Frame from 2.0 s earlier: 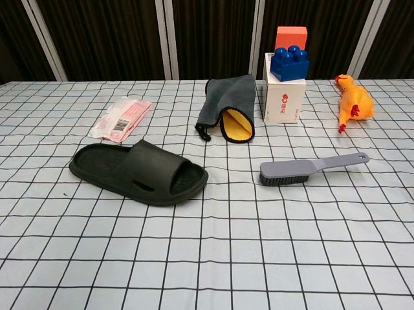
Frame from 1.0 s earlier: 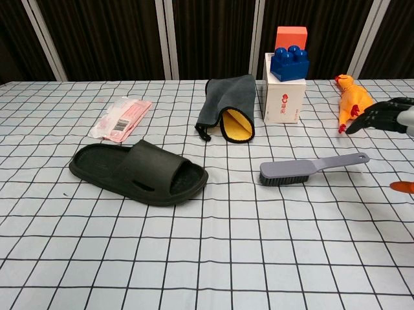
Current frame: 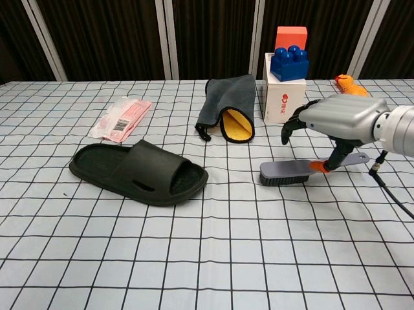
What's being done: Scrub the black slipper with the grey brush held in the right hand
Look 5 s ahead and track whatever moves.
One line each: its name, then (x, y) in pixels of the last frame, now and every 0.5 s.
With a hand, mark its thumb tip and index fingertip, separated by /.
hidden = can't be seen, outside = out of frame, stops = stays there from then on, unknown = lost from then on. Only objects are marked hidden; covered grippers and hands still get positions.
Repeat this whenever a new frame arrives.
grey brush: (312, 169) (312, 169) (312, 169) (310, 169) (310, 167) (312, 160) (302, 150) (289, 139) (285, 133) (275, 139) (220, 152)
left hand: outside outside outside outside outside outside (0, 191)/(10, 135) (67, 200)/(103, 144) (76, 212)/(111, 161) (81, 213)/(111, 167) (84, 214)/(114, 169)
right hand: (310, 165)/(285, 143) (309, 178)/(285, 158) (305, 179)/(283, 160) (303, 180)/(285, 163) (301, 180)/(285, 161) (302, 173)/(285, 156) (292, 163)/(274, 144) (279, 150)/(261, 130) (275, 145)/(257, 124) (263, 151)/(245, 130) (209, 165)/(193, 140)

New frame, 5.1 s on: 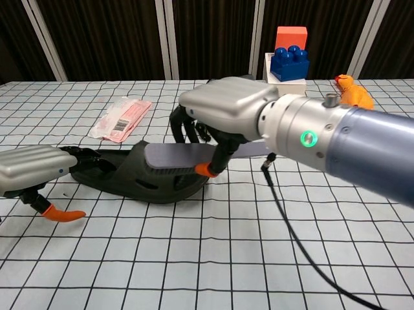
grey brush: (207, 155) (175, 157) (177, 152) (193, 146) (166, 170) (173, 155) (204, 138) (254, 115) (339, 137) (379, 159) (372, 172)
left hand: (85, 214)/(115, 169) (85, 215)/(116, 171) (85, 215)/(116, 172) (86, 215)/(116, 172) (87, 214)/(117, 172) (87, 216)/(117, 174) (86, 217)/(117, 175) (84, 208)/(117, 161) (69, 179)/(101, 121) (49, 166)/(80, 107) (45, 168)/(76, 108)
right hand: (196, 169)/(180, 143) (169, 170)/(156, 147) (175, 164)/(162, 143) (192, 158)/(180, 138) (164, 183)/(150, 161) (172, 167)/(160, 146) (202, 151)/(190, 129) (251, 127)/(237, 105) (338, 146)/(319, 128) (381, 169)/(358, 152) (370, 181)/(348, 164)

